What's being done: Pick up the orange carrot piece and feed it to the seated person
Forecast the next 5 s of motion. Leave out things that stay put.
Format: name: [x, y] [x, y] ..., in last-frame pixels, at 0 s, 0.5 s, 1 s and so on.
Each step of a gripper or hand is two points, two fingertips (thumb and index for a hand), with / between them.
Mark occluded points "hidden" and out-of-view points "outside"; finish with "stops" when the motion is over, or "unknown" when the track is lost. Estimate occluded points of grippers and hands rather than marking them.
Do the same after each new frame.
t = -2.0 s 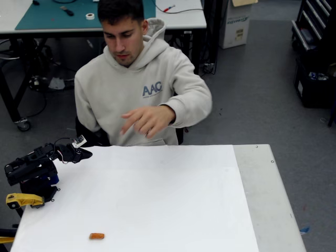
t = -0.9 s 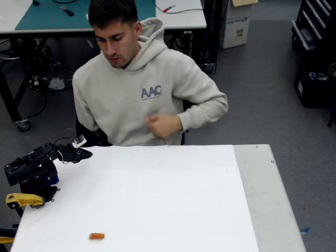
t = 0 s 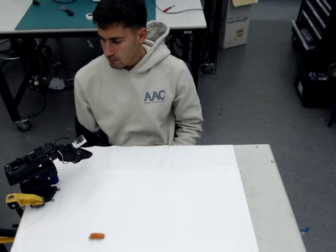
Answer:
gripper: [92, 157]/[92, 157] [92, 157]/[92, 157] [92, 156]/[92, 156] [92, 157]/[92, 157] [100, 163]/[100, 163] [107, 179]/[107, 179] [104, 199]/[104, 199] [96, 223]/[96, 223] [89, 234]/[89, 234] [89, 234]/[89, 234] [89, 235]/[97, 234]

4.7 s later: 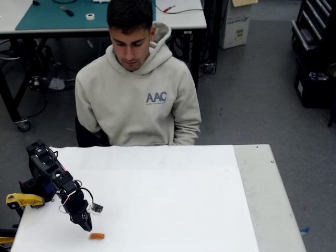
orange carrot piece: [97, 236] [97, 236] [97, 236] [97, 236] [97, 236] [97, 236] [97, 236] [98, 235] [101, 228] [105, 202] [117, 189]
gripper: [89, 234]/[90, 234] [90, 235]/[98, 234] [90, 234]/[98, 234] [90, 236]/[98, 236] [95, 240]/[103, 240] [95, 240]/[103, 240] [91, 238]/[95, 238] [91, 238]/[94, 238] [97, 228]/[100, 228] [102, 203]/[105, 203] [114, 191]/[117, 191]

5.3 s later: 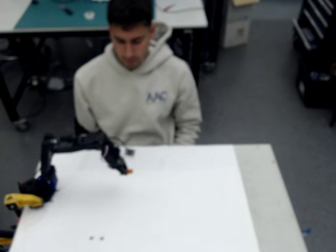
orange carrot piece: [127, 172] [124, 143] [121, 126] [122, 106] [115, 92] [108, 79] [109, 76] [115, 73] [120, 73] [119, 71] [119, 70]
black computer mouse: hidden hidden hidden hidden hidden hidden hidden [45, 247] [51, 242] [53, 241] [55, 240]
hand (second person) on the left: outside outside outside outside outside outside outside [60, 243]/[41, 251] [67, 231]/[42, 247] [66, 229]/[43, 244] [66, 228]/[44, 241]
gripper: [124, 174]/[127, 174] [123, 148]/[125, 148] [121, 128]/[123, 129] [123, 104]/[125, 106] [119, 83]/[121, 85] [108, 74]/[110, 76] [108, 74]/[110, 76] [116, 72]/[118, 74] [118, 70]/[120, 72] [114, 68]/[116, 69] [115, 69]/[117, 70]

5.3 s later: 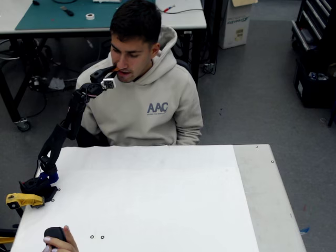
orange carrot piece: [119, 69] [119, 68] [118, 66] [117, 65] [116, 64] [116, 64] [115, 64] stops
hand (second person) on the left: [66, 227]/[45, 239] [65, 234]/[48, 242] outside outside outside outside outside outside outside outside outside
gripper: [115, 69]/[118, 70] [117, 64]/[125, 70] [119, 65]/[125, 70] [130, 75]/[136, 81] [151, 100]/[154, 107] [158, 124]/[159, 127] [146, 127]/[146, 127] [128, 123]/[128, 123] [112, 140]/[112, 139] [99, 155]/[99, 154] [89, 150]/[89, 150]

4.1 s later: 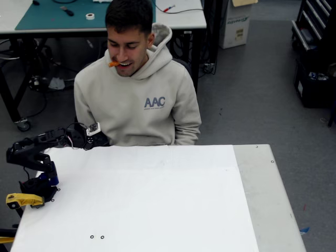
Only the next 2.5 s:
hand (seated person) on the right: outside outside outside [143, 130]/[149, 132] [130, 95]/[131, 94] [119, 68]/[116, 64]
gripper: [108, 143]/[108, 142] [97, 156]/[97, 156] [87, 151]/[87, 151] [84, 156]/[84, 155] [86, 157]/[86, 157] [80, 163]/[80, 163]

